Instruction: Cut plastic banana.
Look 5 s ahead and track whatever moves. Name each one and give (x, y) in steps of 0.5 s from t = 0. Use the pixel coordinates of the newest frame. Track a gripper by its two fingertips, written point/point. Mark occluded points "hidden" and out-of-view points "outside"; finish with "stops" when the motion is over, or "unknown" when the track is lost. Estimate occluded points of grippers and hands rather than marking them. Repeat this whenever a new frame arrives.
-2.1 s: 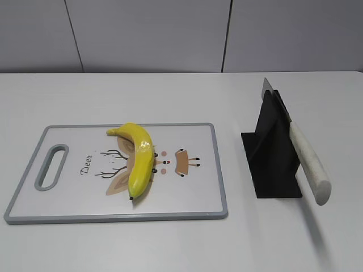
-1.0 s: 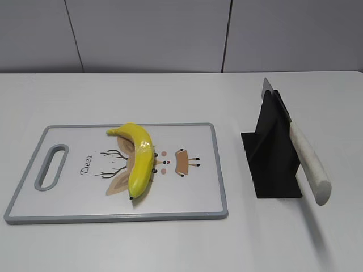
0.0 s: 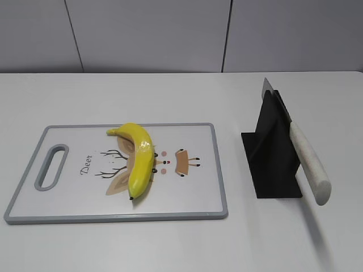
white-handled knife: (296, 137) (296, 137) (296, 137) (296, 137) (296, 137) (296, 137) (296, 135) (300, 117) (303, 61) (291, 11) (247, 20)
robot's right gripper: outside outside (358, 134)/outside (305, 161)/(341, 157) (293, 175)/(326, 169) (300, 180)/(314, 178) (302, 179)/(314, 178) (303, 154)/(316, 154) (314, 82)/(327, 82) (322, 18)/(335, 18) (291, 20)/(299, 14)

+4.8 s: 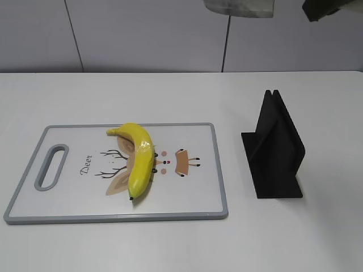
white-handled knife: (279, 2) (212, 40) (164, 65) (149, 86) (147, 92) (149, 104) (155, 134) (157, 127) (158, 109) (159, 91) (164, 86)
robot's left gripper: outside outside outside (73, 72)/(73, 103) (84, 92)/(83, 116) (86, 104)/(86, 104) (106, 131)/(106, 131) (117, 151)/(117, 152) (114, 147)/(114, 148) (100, 103)/(100, 103) (95, 90)/(95, 91)
robot's right gripper: (314, 10)/(325, 6) (258, 48)/(263, 41) (219, 70)/(221, 62) (199, 87)/(198, 80) (198, 98)/(197, 91) (202, 97)/(202, 90) (213, 129)/(213, 123) (219, 156)/(219, 150) (220, 147)/(220, 141) (222, 107)/(223, 100) (224, 97)/(224, 89)

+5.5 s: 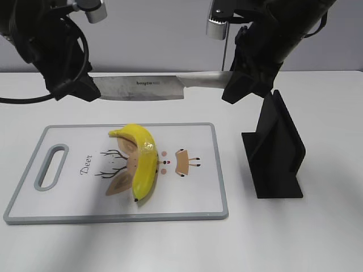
white-handled knife: (170, 86) (191, 81) (213, 70) (244, 81) (270, 80) (296, 71) (331, 78) (333, 82) (317, 107) (310, 105) (309, 108)
robot's left gripper: (89, 67)/(94, 100) (27, 14)/(58, 38) outside/(15, 73) outside outside outside stops
robot's right gripper: (228, 97)/(229, 91) (232, 93)/(235, 88) (248, 91)/(254, 88) (275, 114)/(284, 111) (297, 117)/(307, 116) (321, 112)/(331, 110) outside (357, 127)/outside (330, 139)/(342, 139) (320, 138)/(332, 138) (327, 129)/(339, 128)

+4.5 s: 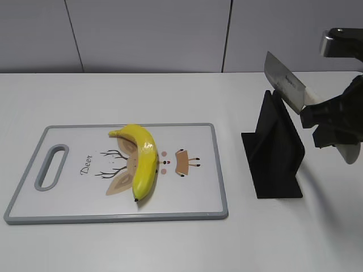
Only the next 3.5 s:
white-handled knife: (310, 105) (309, 108) (307, 112) (302, 120) (298, 128) (294, 134) stops
robot's right gripper: (320, 138)/(332, 138) (327, 129)/(339, 128) (320, 144)/(331, 143) (310, 156)/(321, 156) (289, 156)/(331, 154) (305, 131)/(345, 119) outside outside

